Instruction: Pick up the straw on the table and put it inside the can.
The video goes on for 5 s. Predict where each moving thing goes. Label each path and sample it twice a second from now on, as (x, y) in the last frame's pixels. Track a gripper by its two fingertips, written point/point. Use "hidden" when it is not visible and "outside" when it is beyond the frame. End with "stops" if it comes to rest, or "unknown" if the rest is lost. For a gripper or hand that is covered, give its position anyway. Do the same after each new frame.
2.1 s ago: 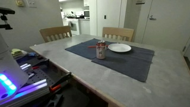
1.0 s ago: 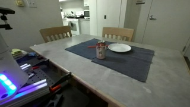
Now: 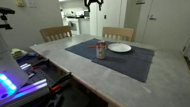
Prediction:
gripper: (100, 11)/(90, 12) (97, 22)/(88, 22) (94, 33)/(85, 32) (93, 34)/(85, 33) (93, 38)/(87, 36) (88, 43)/(85, 41) (89, 46)/(87, 43) (90, 47)/(87, 43) (90, 47)/(87, 44) (89, 49)/(87, 46) (90, 49)/(89, 46)

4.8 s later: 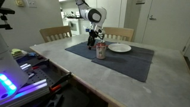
orange straw: (98, 46) (98, 46) (98, 46) (98, 46) (99, 47) (98, 47) (98, 46) (98, 42) (98, 42) (98, 42) (98, 40)
gripper: (90, 49)/(88, 46) (91, 49)/(89, 45) (90, 49)/(90, 46) (90, 49)/(90, 47) (90, 48)/(90, 47) (90, 49)/(89, 48) (87, 46)/(87, 46) (88, 42)/(87, 42) (87, 43)/(87, 43) (87, 41)/(87, 40) (87, 37)/(87, 37)

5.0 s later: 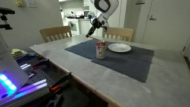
orange straw: (98, 40) (100, 36) (100, 32) (99, 28) (106, 27) (109, 26) (107, 23) (104, 21) (103, 21) (104, 20) (106, 21)
gripper: (87, 37)/(87, 37) (88, 35)/(88, 35) (91, 27)/(92, 27) (88, 21)/(88, 21) (96, 20)/(97, 20) (103, 18)/(104, 17) (100, 13)/(101, 13) (98, 11)/(99, 11) (98, 11)/(99, 11) (102, 11)/(103, 11) (109, 10)/(110, 10)

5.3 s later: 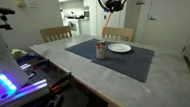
orange straw: (107, 22) (105, 24) (103, 25) (104, 25) (104, 25) (104, 26) (104, 27) (105, 28) (106, 29) (108, 32) (107, 37)
gripper: (111, 12)/(112, 13) (111, 14)/(112, 14) (109, 14)/(111, 14) (109, 13)/(110, 14) (108, 11)/(110, 11) (108, 11)/(109, 12) (108, 14)/(109, 14) (108, 14)/(109, 14) (109, 15)/(110, 15) (111, 19)/(112, 19) (110, 24)/(111, 24)

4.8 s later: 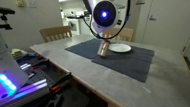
orange straw: (107, 36) (106, 39) (105, 39) (104, 40) (103, 42) (102, 42) (101, 41) (101, 42) (100, 43) stops
pink soda can: (104, 48) (104, 48) (102, 48) (101, 49) (100, 50) (99, 51) (99, 51) (99, 52) stops
gripper: (110, 22)/(111, 23) (109, 25)/(110, 25) (108, 28)/(109, 28) (107, 29)/(108, 30) (107, 30)/(108, 30) (105, 26)/(107, 26) (105, 24)/(106, 24) (105, 26)/(107, 26) (101, 26)/(110, 29) (100, 27)/(113, 31) (104, 21)/(118, 23)

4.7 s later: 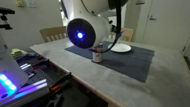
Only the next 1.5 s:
gripper: (101, 26)/(115, 29) (105, 19)/(118, 20) (102, 16)/(115, 17) (96, 19)/(107, 20)

